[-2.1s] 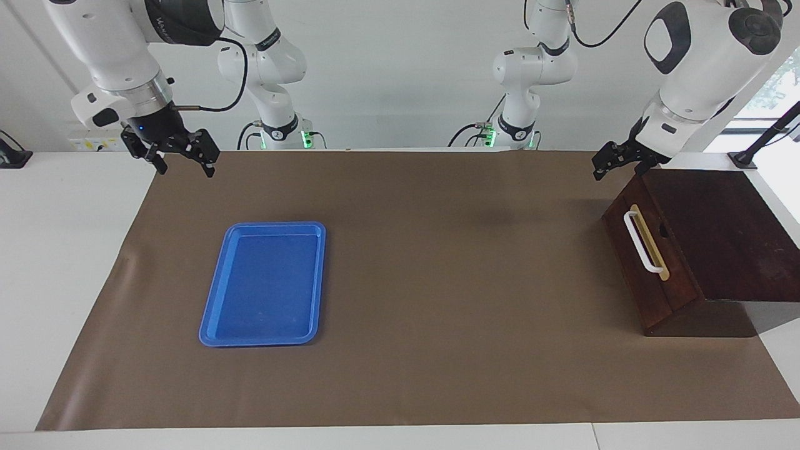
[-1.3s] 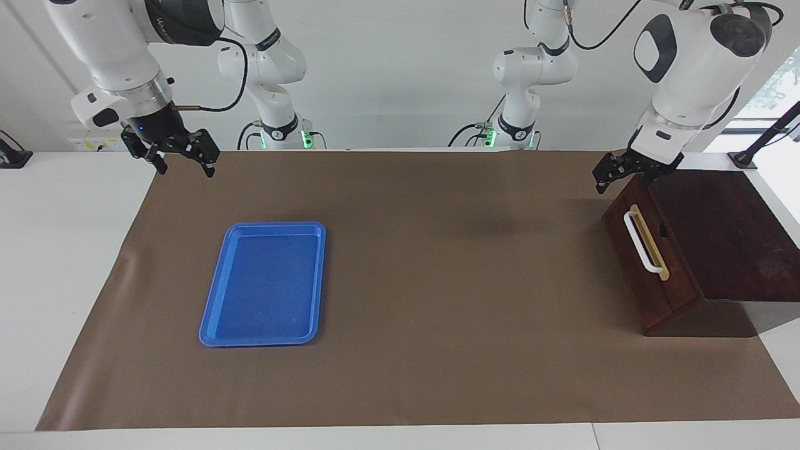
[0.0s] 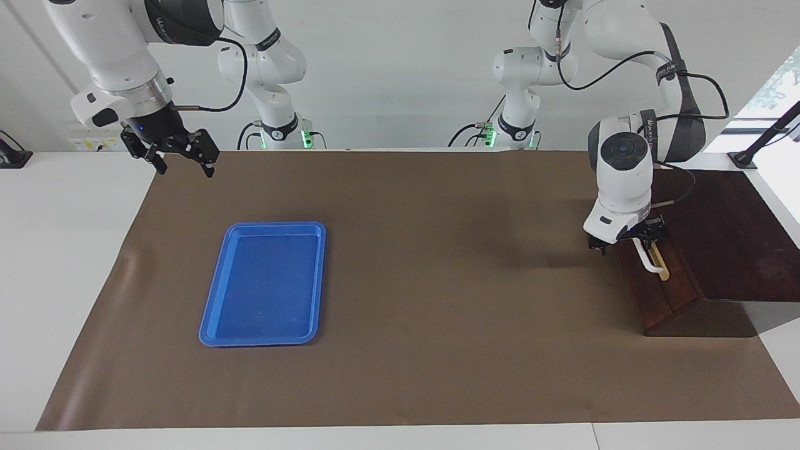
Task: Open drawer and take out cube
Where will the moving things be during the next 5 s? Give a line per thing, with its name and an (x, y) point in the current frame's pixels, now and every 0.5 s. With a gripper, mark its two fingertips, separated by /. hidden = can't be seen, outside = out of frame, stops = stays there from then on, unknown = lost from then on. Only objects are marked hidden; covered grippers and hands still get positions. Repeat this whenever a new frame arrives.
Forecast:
wooden drawer with white handle: (708, 251) (707, 251) (693, 251) (672, 251) (657, 251) (655, 251) (641, 251) stops
yellow cube: hidden hidden hidden (658, 236) (645, 235) (643, 235) (629, 235) stops
robot's left gripper: (606, 252)/(648, 246) (605, 256)/(645, 251) (587, 262)/(626, 252) (568, 264)/(605, 253) (556, 263)/(592, 253) (550, 263)/(585, 253) (540, 263)/(575, 252) (540, 264)/(575, 252) (541, 263)/(577, 249) (564, 250)/(597, 231) (644, 254)/(648, 220)
robot's right gripper: (165, 171)/(209, 174) (165, 171)/(209, 174) (165, 171)/(209, 174) (165, 171)/(209, 174) (164, 172)/(208, 175) (161, 172)/(205, 175) (160, 172)/(205, 175) (160, 172)/(205, 175) (161, 172)/(205, 176) (160, 172)/(205, 175) (148, 175)/(192, 178)

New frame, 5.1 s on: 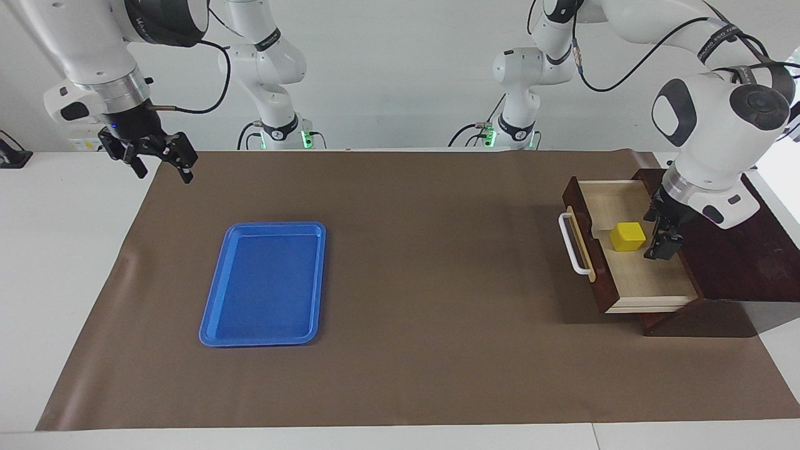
yellow cube: (628, 236) (628, 236) (628, 236) (628, 236) (628, 238) (633, 234) (605, 223) (551, 213) (518, 219) (494, 229) (491, 231)
robot's left gripper: (652, 256)/(650, 221) (663, 260)/(645, 227) (655, 252)/(635, 220) (647, 255)/(628, 224) (644, 252)/(631, 233) (648, 250)/(635, 232) (637, 231)/(625, 212) (568, 226)/(558, 207) (524, 238)/(513, 219) (509, 241)/(499, 222) (507, 245)/(495, 227)
robot's right gripper: (145, 175)/(188, 180) (180, 176)/(199, 198) (274, 194)/(280, 224) (322, 207)/(331, 238) (339, 207)/(348, 238) (390, 227)/(400, 260) (409, 222)/(420, 255) (429, 234)/(435, 268) (435, 235)/(440, 269) (443, 232)/(450, 264) (454, 225)/(462, 256)

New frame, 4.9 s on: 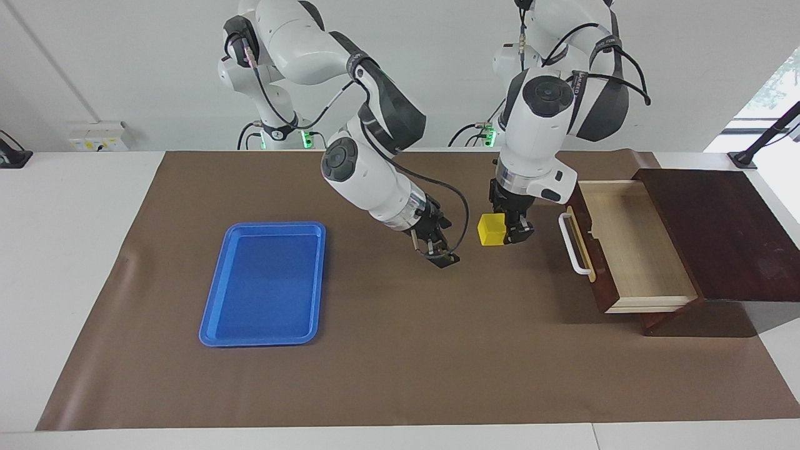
wooden drawer with white handle: (641, 251) (641, 251) (641, 251) (641, 251) (641, 251) (641, 251) (641, 251) (641, 251) (641, 251) (642, 251) (663, 251)
yellow cube: (492, 229) (490, 234) (491, 234) (491, 234) (489, 233) (488, 233) (489, 235) (483, 243) (441, 257) (368, 273) (265, 289)
robot's left gripper: (508, 244)/(496, 226) (507, 245)/(494, 227) (508, 246)/(496, 228) (506, 246)/(494, 228) (504, 246)/(492, 227) (503, 246)/(492, 228) (503, 247)/(491, 227) (517, 253)/(498, 222) (559, 256)/(542, 224) (598, 257)/(583, 224) (618, 256)/(604, 222)
robot's right gripper: (451, 226)/(459, 258) (467, 222)/(475, 252) (472, 220)/(480, 250) (475, 219)/(484, 248) (477, 220)/(485, 247) (481, 228)/(486, 247) (481, 229)/(486, 248) (477, 235)/(481, 254) (429, 252)/(434, 271) (307, 279)/(305, 300) (261, 283)/(258, 303)

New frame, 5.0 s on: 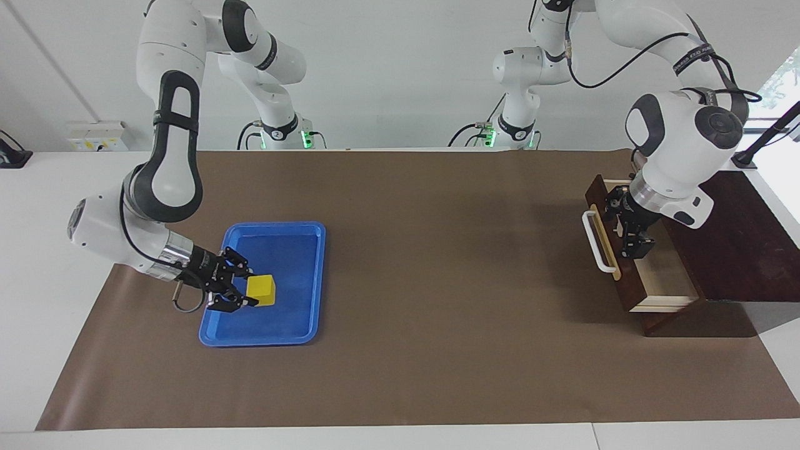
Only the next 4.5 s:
wooden drawer with white handle: (664, 251) (693, 251) (705, 251) stops
robot's left gripper: (620, 255)/(606, 222) (660, 253)/(645, 220) (669, 251)/(653, 219) (664, 237)/(661, 206) (619, 196)/(644, 176) (595, 177)/(631, 171) (598, 182)/(637, 179) stops
robot's right gripper: (260, 283)/(258, 303) (264, 280)/(260, 300) (268, 274)/(264, 293) (268, 273)/(265, 291) (266, 274)/(262, 292) (258, 264)/(251, 295) (227, 214)/(227, 242) (191, 164)/(224, 176) (177, 159)/(221, 160) (178, 157)/(223, 157)

